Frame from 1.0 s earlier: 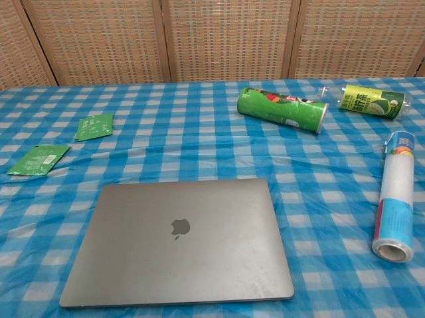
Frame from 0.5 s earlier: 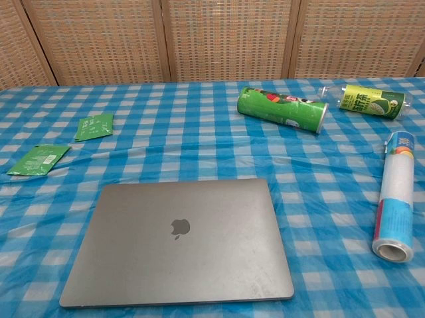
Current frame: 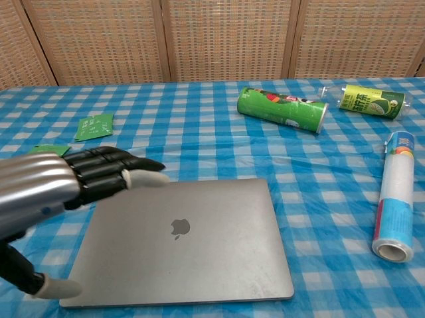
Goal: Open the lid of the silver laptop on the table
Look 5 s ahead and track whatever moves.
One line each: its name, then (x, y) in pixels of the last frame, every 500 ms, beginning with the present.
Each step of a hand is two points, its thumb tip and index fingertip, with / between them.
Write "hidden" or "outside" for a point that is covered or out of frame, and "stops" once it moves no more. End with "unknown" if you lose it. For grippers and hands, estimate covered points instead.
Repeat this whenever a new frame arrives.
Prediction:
silver laptop: (181, 242) (181, 242) (181, 242) (181, 242) (185, 236) (188, 229) (193, 215) (183, 199) (179, 194) (181, 191) (182, 191)
left robot hand: (80, 289)/(169, 180) (155, 303)/(236, 219) (168, 309)/(245, 226) (175, 311)/(249, 229) (188, 294)/(248, 231) (188, 272)/(246, 216) (192, 203)/(244, 147) (172, 179)/(211, 125) (168, 175)/(202, 129) (173, 158)/(205, 124) (175, 153)/(207, 121)
right robot hand: outside outside outside outside outside outside outside outside outside (418, 220)/(370, 182) (327, 242)/(280, 226)

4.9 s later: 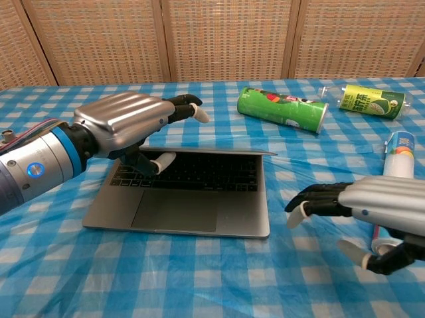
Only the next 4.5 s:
silver laptop: (182, 191) (182, 189) (181, 187) (181, 165) (181, 149) (182, 143) stops
left robot hand: (175, 154)/(208, 121) (174, 151)/(206, 121) (172, 147)/(201, 119) (153, 104)/(178, 74) (145, 69)/(167, 39) (145, 49)/(166, 18) (143, 33)/(164, 5) outside outside outside
right robot hand: (339, 242)/(289, 227) (280, 238)/(242, 226) (278, 242)/(245, 235) (279, 241)/(248, 237) (278, 242)/(247, 240) (275, 243)/(246, 244) (275, 244)/(247, 244) (272, 221)/(239, 216) (332, 155)/(291, 113) outside

